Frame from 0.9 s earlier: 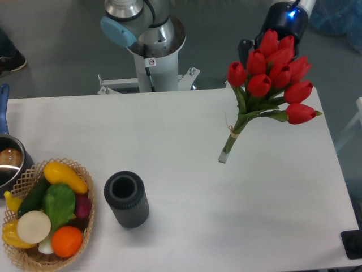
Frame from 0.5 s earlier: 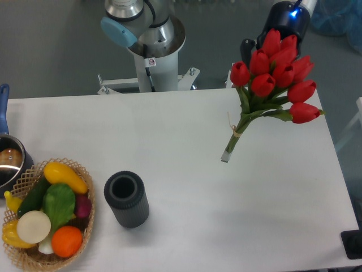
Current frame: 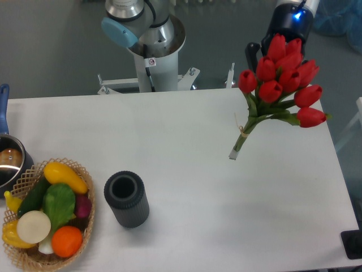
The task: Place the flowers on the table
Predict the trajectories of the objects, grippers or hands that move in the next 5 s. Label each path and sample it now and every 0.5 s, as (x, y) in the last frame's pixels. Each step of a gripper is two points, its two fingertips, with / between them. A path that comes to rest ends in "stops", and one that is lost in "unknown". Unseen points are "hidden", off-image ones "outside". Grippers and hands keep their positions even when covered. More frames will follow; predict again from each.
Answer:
bouquet of red tulips: (277, 90) (278, 103) (267, 121) (255, 133) (238, 142) (226, 150) (219, 157) (215, 160) (210, 161) stops
gripper: (271, 103)/(259, 99) (271, 111)/(260, 108) (268, 123)/(257, 122) (255, 120)/(246, 118) (243, 127)/(234, 125) (232, 139)/(224, 136) (227, 146)/(219, 143) (224, 149)/(216, 147) (228, 151)/(215, 146) (259, 146)/(229, 138) (308, 120)/(271, 120)

